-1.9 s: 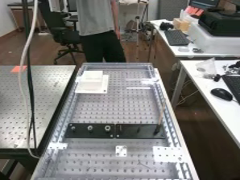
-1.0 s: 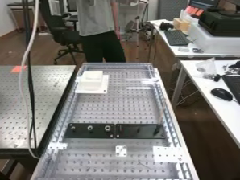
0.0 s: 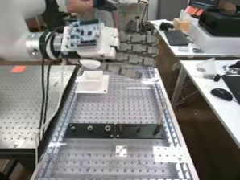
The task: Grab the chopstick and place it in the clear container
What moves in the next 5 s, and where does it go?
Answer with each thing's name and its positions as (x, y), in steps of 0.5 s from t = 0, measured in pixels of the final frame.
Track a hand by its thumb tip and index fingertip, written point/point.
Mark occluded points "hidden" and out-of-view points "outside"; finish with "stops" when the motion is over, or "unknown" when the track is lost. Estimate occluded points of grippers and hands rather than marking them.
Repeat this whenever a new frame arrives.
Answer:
white and grey robot hand: (127, 37)/(156, 39) (129, 63)/(160, 78) (136, 83)/(162, 97) (143, 92)/(165, 100) (148, 96)/(169, 103) (153, 100)/(173, 106) (156, 101)/(172, 106) (158, 101)/(170, 105) (159, 102)/(170, 105) (160, 102)/(171, 106) (162, 104)/(170, 106)
human hand in black glove on the left: (114, 4)/(117, 9) (117, 8)/(120, 15) (121, 12)/(123, 20) (124, 14)/(126, 22) (126, 16)/(128, 24) (127, 18)/(130, 25) (129, 18)/(131, 26) (130, 19)/(132, 27) (130, 19)/(132, 27) stops

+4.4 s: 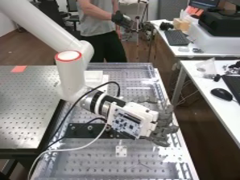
wooden chopstick: (162, 113) (162, 114) (162, 114) (163, 114) (162, 114) (161, 114) (164, 112) (170, 104) (171, 89) (160, 72) (147, 56)
white and grey robot hand: (160, 102)/(171, 106) (161, 103)/(170, 106) (163, 105)/(170, 107) (164, 106)/(170, 107) (162, 107)/(169, 108) (162, 107)/(165, 108) (164, 106)/(167, 106) (171, 99)/(174, 98) (171, 85)/(175, 85) (160, 68)/(163, 66) (145, 50)/(150, 49)
human hand in black glove on the left: (131, 19)/(133, 28) (131, 20)/(133, 28) (132, 20)/(133, 28) (132, 21)/(133, 28) (132, 21)/(133, 28) (132, 22)/(133, 27) (133, 19)/(133, 23) (133, 12)/(134, 17) (130, 5)/(131, 10) (126, 1)/(127, 6) (124, 0)/(126, 4)

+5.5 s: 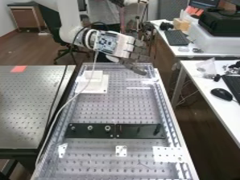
wooden chopstick: (139, 50) (137, 54) (138, 59) hidden hidden hidden hidden hidden hidden hidden (143, 81)
white and grey robot hand: (137, 45)/(142, 44) (136, 50)/(141, 49) (139, 56)/(144, 55) (140, 61)/(145, 60) (140, 64)/(144, 62) (141, 62)/(146, 61) (140, 65)/(145, 65) (140, 66)/(145, 65) (142, 65)/(150, 65) (144, 63)/(156, 65) (146, 61)/(161, 65)
human hand in black glove on the left: (123, 2)/(124, 6) (124, 3)/(125, 8) (125, 5)/(126, 9) (124, 5)/(124, 10) (124, 5)/(123, 10) (125, 4)/(125, 9) (125, 6)/(124, 10) (125, 6)/(125, 11) outside outside outside

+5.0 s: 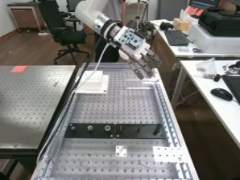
white and grey robot hand: (146, 61)/(161, 65) (145, 47)/(166, 50) (136, 43)/(172, 38) (127, 47)/(177, 31) (132, 52)/(187, 28) (144, 54)/(203, 26) (152, 56)/(216, 29) (156, 57)/(221, 30) stops

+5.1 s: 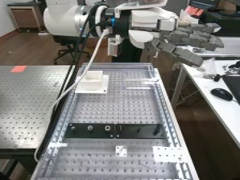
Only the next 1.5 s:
white and grey robot hand: (156, 57)/(220, 28) (155, 56)/(220, 27) (152, 56)/(216, 27) (148, 55)/(209, 28)

